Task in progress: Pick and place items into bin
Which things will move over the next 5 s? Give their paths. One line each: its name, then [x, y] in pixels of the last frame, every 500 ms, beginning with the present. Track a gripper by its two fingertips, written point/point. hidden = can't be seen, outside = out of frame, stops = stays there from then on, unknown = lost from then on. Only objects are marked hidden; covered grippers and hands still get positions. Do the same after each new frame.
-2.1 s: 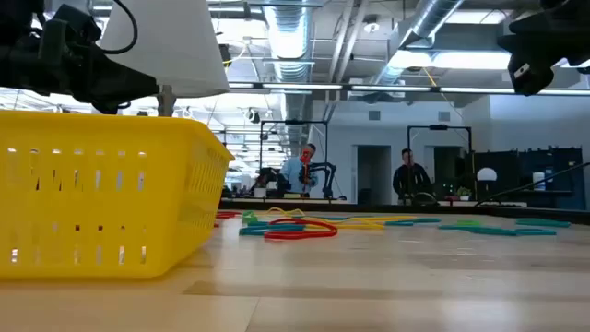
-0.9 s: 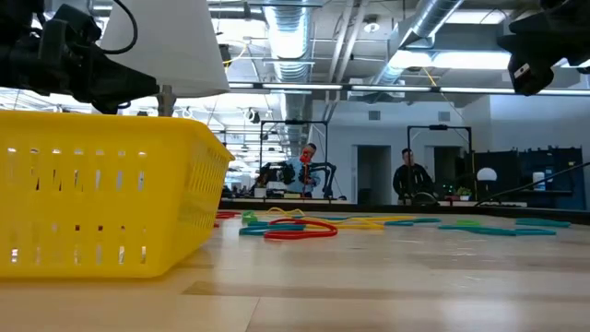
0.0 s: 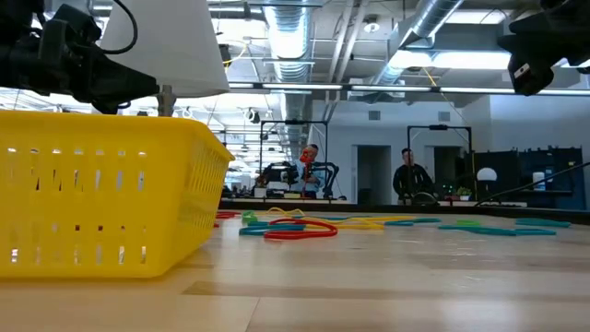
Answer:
robot's left gripper: [158, 90]/[155, 85] [158, 90]/[155, 85] [158, 90]/[155, 85] [158, 85]/[155, 82] [156, 75]/[151, 66] [149, 53]/[147, 44] [132, 146]/[132, 144] [135, 197]/[137, 200] [142, 212]/[145, 216] [140, 223]/[141, 224] [165, 178]/[165, 178]

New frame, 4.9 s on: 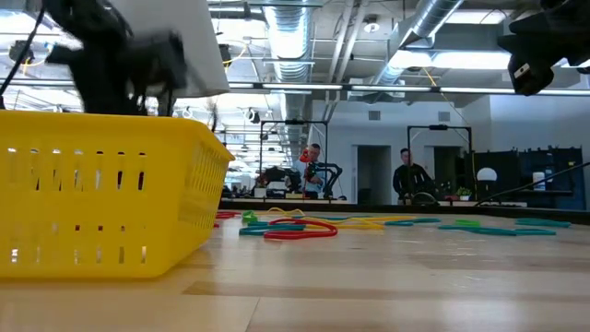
red cord loop: hidden [124, 107] [54, 94] [38, 145] [33, 211] [33, 242] stops
robot's left gripper: [149, 202]/[149, 202] [158, 66]/[158, 66] [49, 60]/[49, 60] [0, 113]/[0, 113] [36, 150]/[19, 137] [75, 125]/[67, 121] [109, 121]/[104, 121] [153, 144]/[149, 144] [151, 210]/[148, 210] [153, 220]/[152, 220] [146, 231]/[145, 232]
robot's right gripper: [508, 32]/[498, 43] [508, 32]/[497, 43] [508, 32]/[497, 43] [509, 32]/[498, 43] [509, 32]/[498, 43] [508, 32]/[498, 43] [508, 32]/[498, 43] outside [447, 44]/[443, 53] [427, 84]/[427, 90] [422, 93]/[422, 99]

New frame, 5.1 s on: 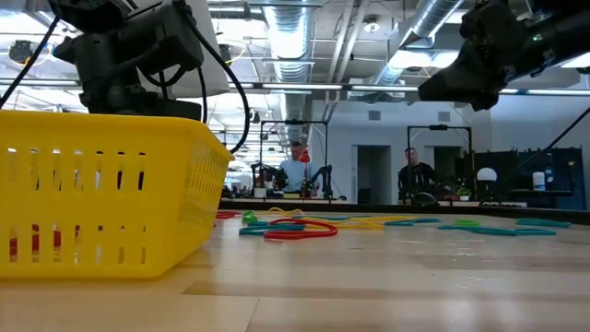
red cord loop: [183, 223] [164, 152] [126, 124] [59, 160] [60, 210] [70, 249] stops
robot's left gripper: [146, 232]/[144, 232] [127, 205]/[127, 205] [112, 63]/[112, 63] [16, 130]/[16, 130] [46, 146]/[33, 139] [120, 127]/[101, 118] [155, 82]/[150, 83] [186, 83]/[185, 81] [214, 171]/[216, 172] [225, 213]/[228, 215] [226, 219]/[226, 219]
robot's right gripper: [418, 92]/[418, 97] [402, 111]/[404, 114] [397, 142]/[399, 143] [391, 136]/[393, 138] [389, 131]/[391, 134] [380, 117]/[382, 120] [334, 125]/[336, 128] [314, 168]/[316, 169] [316, 164]/[318, 165] stops

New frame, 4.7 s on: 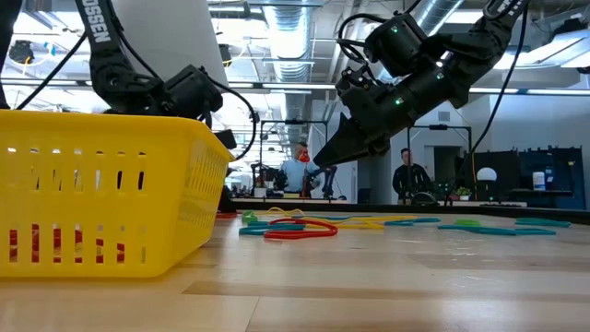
robot's left gripper: [227, 215]/[229, 216] [228, 218]/[228, 218] [239, 171]/[239, 171] [229, 215]/[234, 217] [227, 226]/[232, 227] [248, 201]/[248, 201] [241, 200]/[241, 200] [224, 209]/[224, 214] [224, 212]/[223, 217] [215, 222]/[216, 224] [222, 232]/[222, 232]

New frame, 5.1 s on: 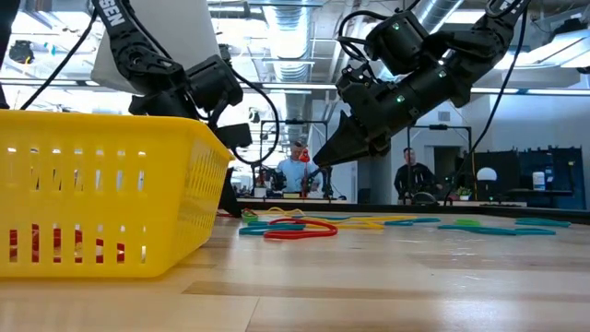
red cord loop: [230, 213] [226, 198] [195, 91] [90, 57] [86, 124] [103, 224] stops
robot's left gripper: [224, 230]/[224, 230] [229, 179]/[229, 179] [217, 68]/[217, 68] outside [83, 70]/[81, 69] [112, 124]/[88, 106] [175, 51]/[158, 36] [188, 26]/[179, 23] [200, 32]/[196, 28] [207, 69]/[206, 65] [207, 69]/[206, 66]
robot's right gripper: [316, 162]/[318, 165] [315, 162]/[318, 165] [315, 162]/[318, 164] [315, 162]/[318, 164] [315, 162]/[318, 164] [314, 160]/[317, 163] [315, 157]/[317, 159] [380, 139]/[381, 143] [385, 115]/[380, 121] [311, 167]/[313, 171] [322, 193]/[324, 195]

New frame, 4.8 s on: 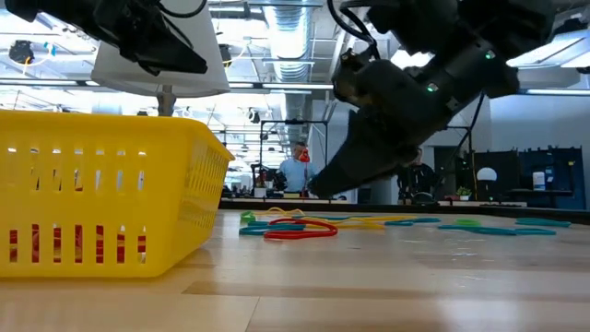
red cord loop: [301, 229] [300, 229] [300, 229] [289, 139] [212, 31] [91, 84] [68, 212] [66, 240] stops
robot's left gripper: [207, 69]/[206, 66] [207, 69]/[206, 66] [205, 72]/[204, 68] [205, 72]/[204, 68] [206, 72]/[205, 69] [199, 86]/[198, 82] [185, 107]/[185, 103] [183, 139]/[188, 135] [182, 147]/[187, 144] stops
robot's right gripper: [318, 190]/[320, 193] [323, 225]/[325, 225] [321, 230]/[321, 230] [294, 101]/[294, 101] outside [127, 50]/[127, 53] [177, 60]/[178, 76] [330, 109]/[330, 115] [371, 151]/[373, 155] [391, 209]/[389, 210] [398, 228]/[396, 226]

